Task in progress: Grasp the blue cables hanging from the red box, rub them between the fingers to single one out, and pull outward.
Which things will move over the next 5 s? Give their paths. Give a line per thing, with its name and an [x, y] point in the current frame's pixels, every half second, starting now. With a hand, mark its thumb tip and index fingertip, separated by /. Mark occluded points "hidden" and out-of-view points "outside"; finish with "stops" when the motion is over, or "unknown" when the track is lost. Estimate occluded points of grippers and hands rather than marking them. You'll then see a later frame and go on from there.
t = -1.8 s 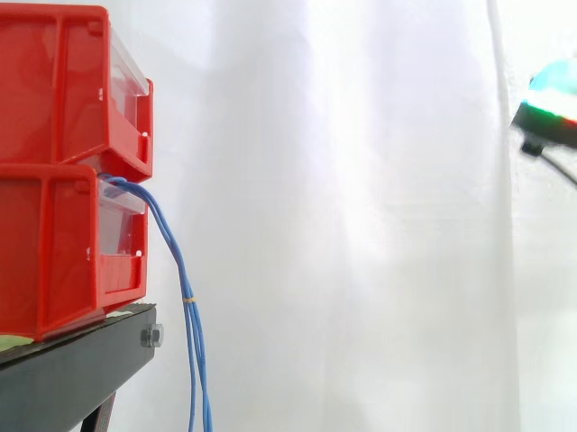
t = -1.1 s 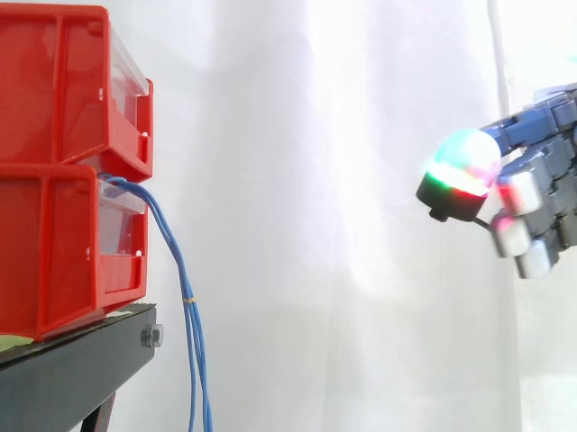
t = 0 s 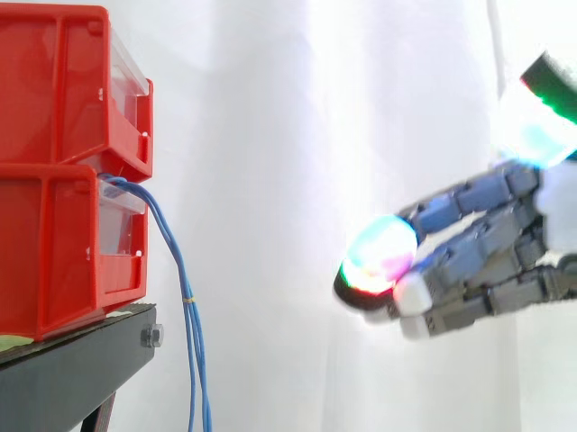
blue cable bundle: [183, 281] [183, 281] [158, 283] [151, 283] [178, 281] [177, 282] [173, 283] [200, 286] [224, 288] [279, 259] [332, 217]
five-fingered robot hand: [512, 131]/[368, 253] [417, 185]/[305, 291] [275, 279]/[169, 400] [259, 256]/[160, 379] [256, 249]/[170, 362] [236, 271]/[156, 365] [225, 254]/[141, 345] [240, 303]/[175, 349] [282, 343]/[226, 373] [326, 278]/[282, 317] [381, 183]/[321, 250]

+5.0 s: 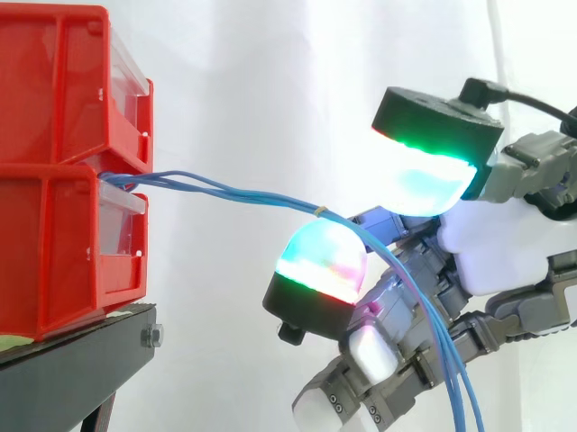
blue cable bundle: [332, 217] [352, 209] [321, 183] [303, 176] [274, 251] [151, 280] [157, 280] [157, 280] [152, 280] stops
five-fingered robot hand: [381, 183]/[321, 250] [357, 174]/[339, 238] [335, 144]/[305, 214] [304, 117]/[263, 180] [314, 171]/[260, 241] [318, 157]/[252, 236] [303, 321]/[239, 430] [291, 348]/[228, 430] [250, 311]/[178, 387] [201, 259]/[119, 331] [201, 337]/[122, 373]

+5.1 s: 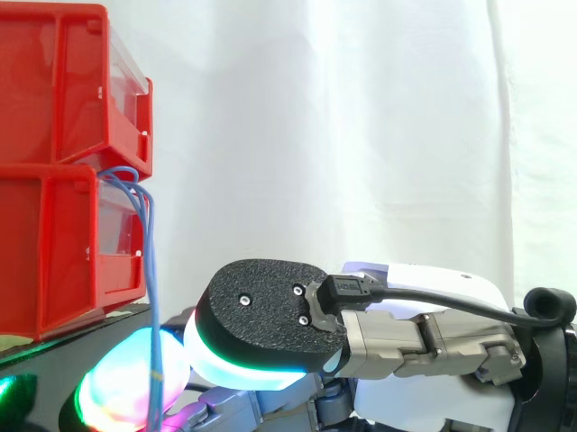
blue cable bundle: [151, 280] [160, 280] [198, 271] [236, 263] [268, 256] [276, 255] [289, 231] [293, 201] [287, 177] [289, 151] [300, 139]
five-fingered robot hand: [201, 354]/[124, 380] [191, 349]/[129, 362] [223, 312]/[171, 338] [256, 275]/[214, 314] [285, 242]/[250, 294] [303, 227]/[258, 294] [291, 194]/[254, 255] [279, 152]/[248, 213] [274, 121]/[241, 187] [270, 107]/[243, 156] [295, 109]/[253, 135]

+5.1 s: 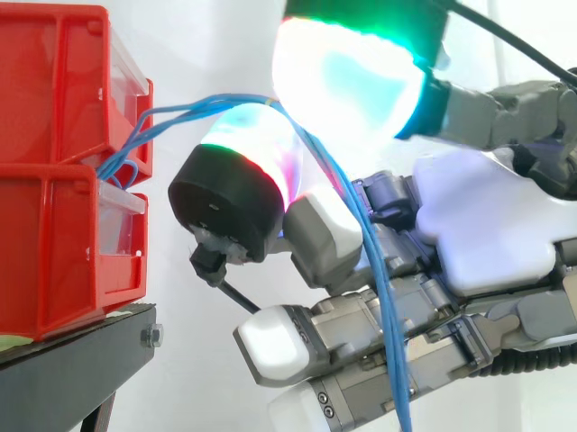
blue cable bundle: [302, 137] [302, 131] [311, 137] [309, 142] [307, 144] [313, 144] [307, 144] [306, 138] [307, 136] [309, 135] [317, 138]
five-fingered robot hand: [301, 110]/[255, 131] [276, 72]/[254, 134] [270, 96]/[260, 138] [275, 98]/[256, 143] [282, 97]/[252, 144] [284, 99]/[263, 140] [296, 104]/[256, 135] [296, 95]/[254, 133] [291, 90]/[254, 133] [285, 88]/[255, 132] [286, 88]/[261, 133]

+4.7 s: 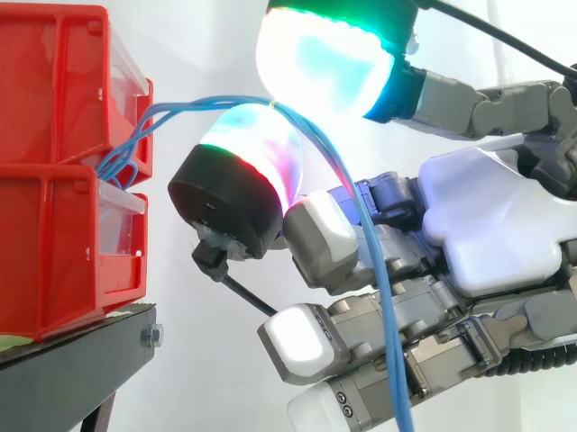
blue cable bundle: [309, 134] [323, 140] [336, 146] [322, 147] [303, 146] [303, 141] [333, 148] [346, 146] [354, 143] [354, 139] [356, 137]
five-fingered robot hand: [283, 86]/[255, 132] [287, 90]/[265, 134] [291, 93]/[276, 136] [299, 111]/[270, 140] [303, 122]/[261, 144] [297, 98]/[265, 149] [325, 104]/[300, 160] [333, 121]/[314, 156] [349, 115]/[316, 148] [346, 104]/[319, 145] [349, 104]/[320, 141]

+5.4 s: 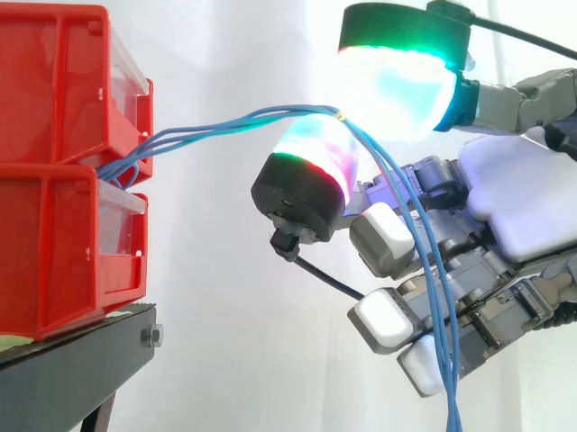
blue cable bundle: [359, 138] [354, 132] [361, 134] [365, 130] [353, 125] [346, 126] [347, 127] [350, 124] [355, 119] [357, 124] [366, 122]
five-fingered robot hand: [357, 109]/[320, 136] [353, 90]/[314, 137] [344, 102]/[320, 135] [350, 96]/[325, 127] [362, 105]/[308, 123] [334, 80]/[307, 131] [340, 97]/[310, 131] [350, 97]/[306, 116] [367, 95]/[300, 110] [356, 95]/[308, 110] [370, 110]/[310, 105]

